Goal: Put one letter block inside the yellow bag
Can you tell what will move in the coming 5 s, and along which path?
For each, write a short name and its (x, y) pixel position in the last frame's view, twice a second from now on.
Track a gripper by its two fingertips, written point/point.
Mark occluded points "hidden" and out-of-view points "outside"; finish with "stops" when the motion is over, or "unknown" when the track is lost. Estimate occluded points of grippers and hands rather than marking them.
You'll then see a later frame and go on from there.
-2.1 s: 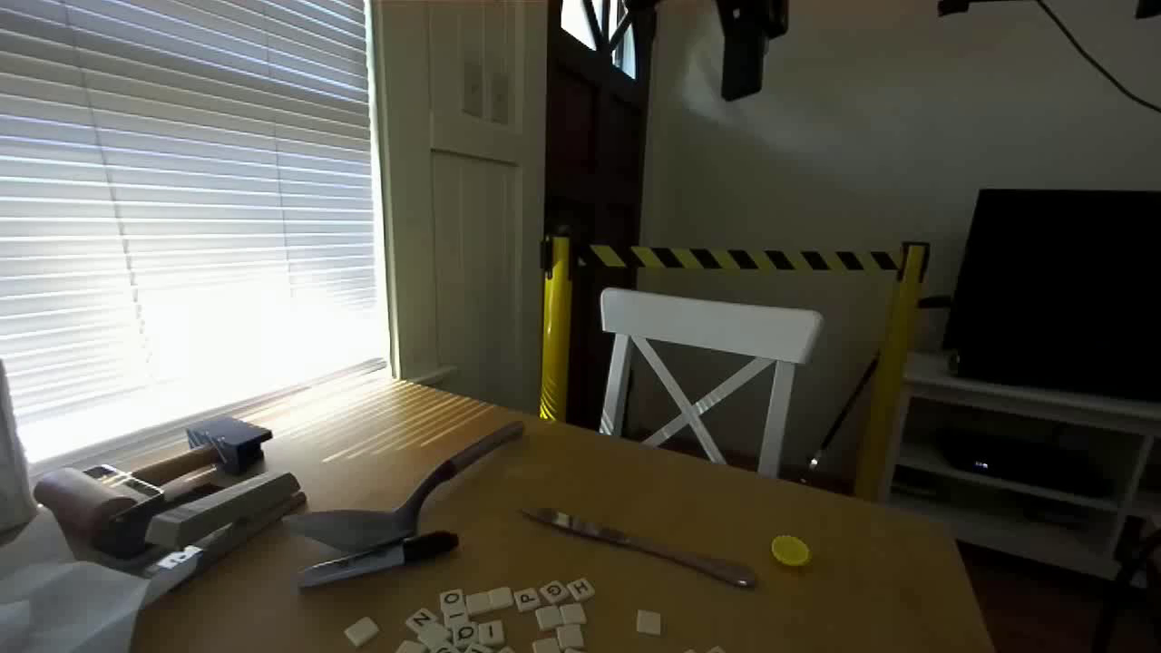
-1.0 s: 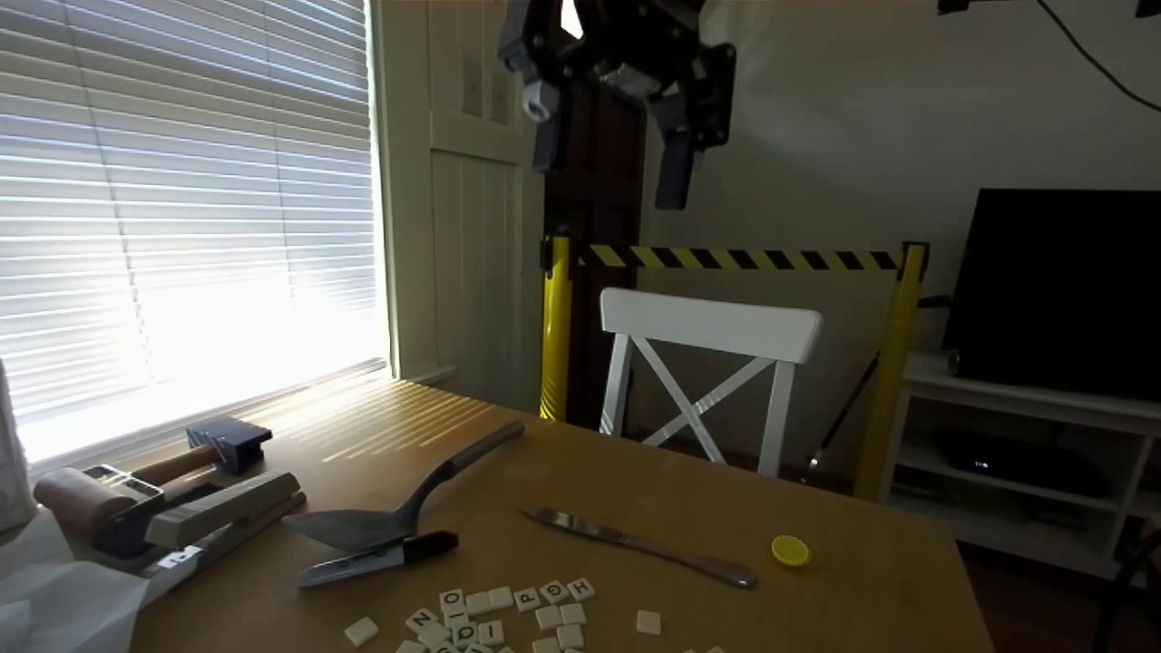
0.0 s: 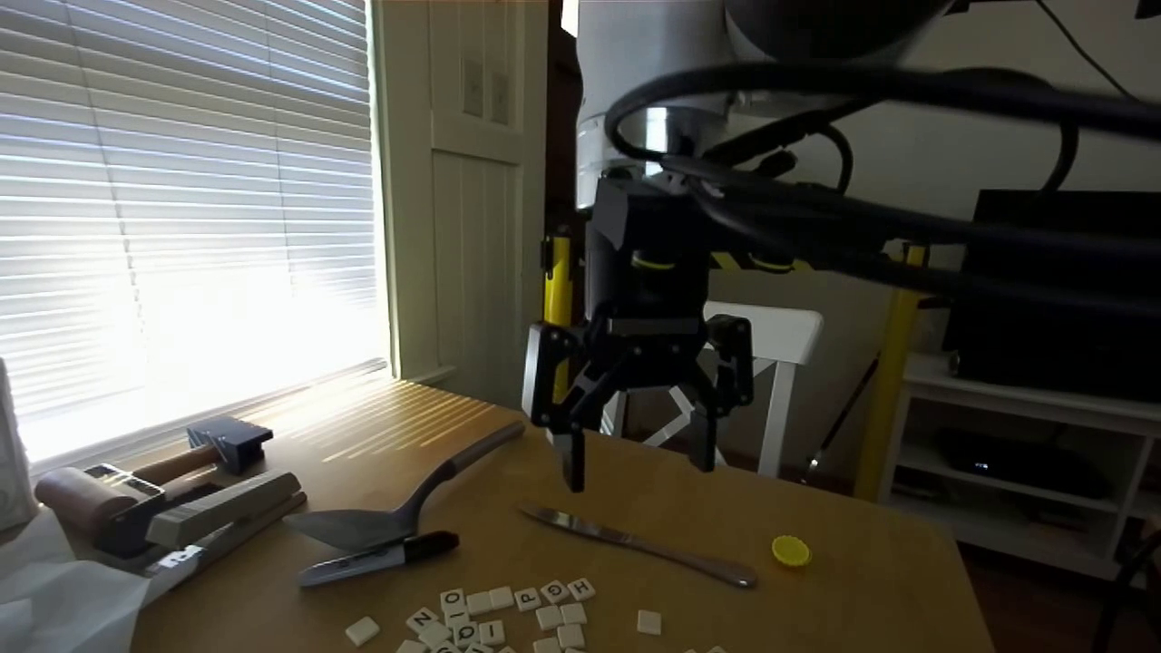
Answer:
gripper: (695, 465)/(579, 483) (696, 471)/(578, 487) (680, 646)/outside outside outside outside outside outside outside outside outside

